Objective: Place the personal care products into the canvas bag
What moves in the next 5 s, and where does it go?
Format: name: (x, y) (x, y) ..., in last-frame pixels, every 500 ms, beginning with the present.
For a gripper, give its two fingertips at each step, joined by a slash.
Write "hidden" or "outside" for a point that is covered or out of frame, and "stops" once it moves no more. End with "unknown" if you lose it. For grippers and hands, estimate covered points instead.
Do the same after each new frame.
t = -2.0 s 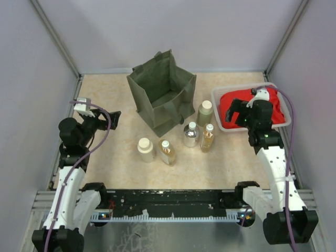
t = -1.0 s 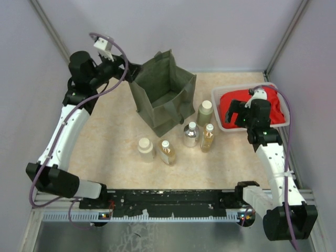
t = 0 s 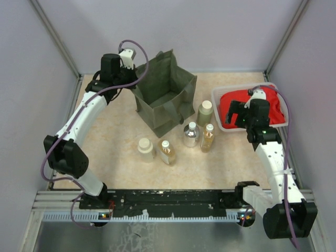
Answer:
green canvas bag: (164, 93) (152, 102) (144, 103) stops
green bottle with cream cap: (205, 113) (205, 113) (205, 113) (205, 113) (205, 113) (204, 113) (203, 111) (198, 91) (170, 59) (155, 82) (144, 99)
robot's left gripper: (138, 80)/(138, 80) (122, 95)/(123, 95) (106, 105)/(125, 106) (106, 104)/(125, 105) (106, 106)/(125, 107) (106, 106)/(125, 107) (106, 105)/(126, 106) (107, 105)/(126, 106) (106, 105)/(125, 106) (107, 107)/(126, 107) (109, 107)/(127, 107)
robot's right gripper: (227, 115)/(247, 119) (226, 115)/(246, 119) (212, 109)/(231, 109) (199, 109)/(218, 107) (195, 112)/(213, 109) (195, 112)/(211, 109) (196, 110)/(209, 107) (192, 92)/(205, 88) (167, 59)/(182, 51) (149, 72)/(162, 63) (142, 100)/(152, 91)

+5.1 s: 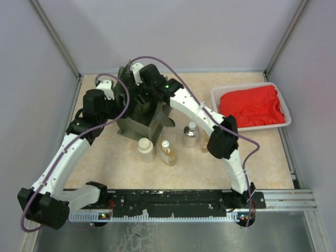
green canvas bag: (144, 103) (145, 103) (151, 102) stops
green bottle with cream cap: (143, 102) hidden hidden hidden (163, 106) stops
amber bottle with white cap: (207, 138) hidden hidden (207, 138) (207, 138) (207, 138) (207, 138) (207, 138) (208, 137) (205, 116) (183, 70)
robot's right gripper: (137, 101)/(147, 92) (147, 107)/(156, 98) (157, 107)/(166, 99) (152, 105)/(165, 92) (167, 85)/(187, 74) (205, 125)/(225, 120) (203, 134)/(222, 131) (202, 134)/(217, 131) (204, 131)/(214, 129) (196, 87)/(208, 83) (168, 59)/(179, 52)

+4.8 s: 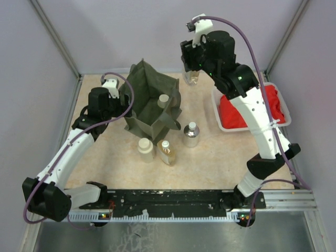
amber bottle with white cap: (192, 69) (163, 73) (148, 86) (145, 92) (148, 101) stops
robot's right gripper: (183, 57)/(195, 51) (151, 59)/(160, 52) (135, 80)/(142, 74) (135, 86)/(141, 80) (138, 99)/(144, 92) (135, 99)/(147, 87) (145, 70)/(163, 58) (182, 109)/(202, 102) (188, 133)/(207, 127) (184, 135)/(202, 129) (186, 134)/(198, 129)

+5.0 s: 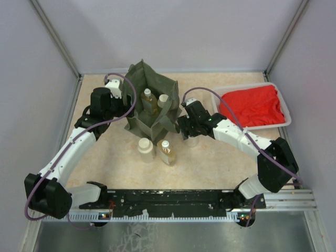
silver bottle with white cap: (191, 135) (195, 134) (178, 104) (161, 71) (159, 97) (153, 102) (156, 109) (157, 112) stops
robot's right gripper: (185, 134)/(199, 129) (186, 133)/(199, 128) (197, 101)/(212, 96) (166, 64)/(182, 55) (151, 90)/(163, 80) (148, 100)/(158, 91) (147, 112)/(157, 104) (155, 109)/(166, 101) (154, 109)/(168, 98) (154, 91)/(172, 79) (176, 118)/(195, 105)

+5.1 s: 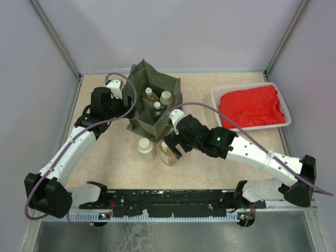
amber bottle with white cap: (167, 153) (167, 153) (166, 153) (168, 152) (178, 143) (169, 105) (151, 86) (144, 100) (145, 107) stops
robot's right gripper: (173, 147)/(188, 133) (164, 149)/(179, 135) (159, 154)/(172, 140) (159, 151)/(166, 143) (173, 140)/(181, 132) (160, 92)/(171, 83) (138, 76)/(147, 69) (128, 90)/(136, 83) (125, 98)/(132, 91) (133, 97)/(140, 91) (139, 98)/(145, 92)

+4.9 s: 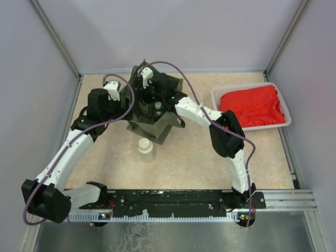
cream bottle: (146, 150) (146, 150) (146, 150) (146, 150) (146, 150) hidden (146, 150) (146, 150) (151, 151) (167, 147) (173, 104)
robot's right gripper: (138, 97)/(145, 92) (136, 98)/(149, 87) (147, 84)/(165, 71) (150, 138)/(166, 122) (151, 163)/(164, 147) (143, 166)/(155, 149) (143, 156)/(155, 141) (137, 155)/(149, 139) (139, 151)/(147, 140) (159, 153)/(169, 142) (169, 107)/(183, 97)

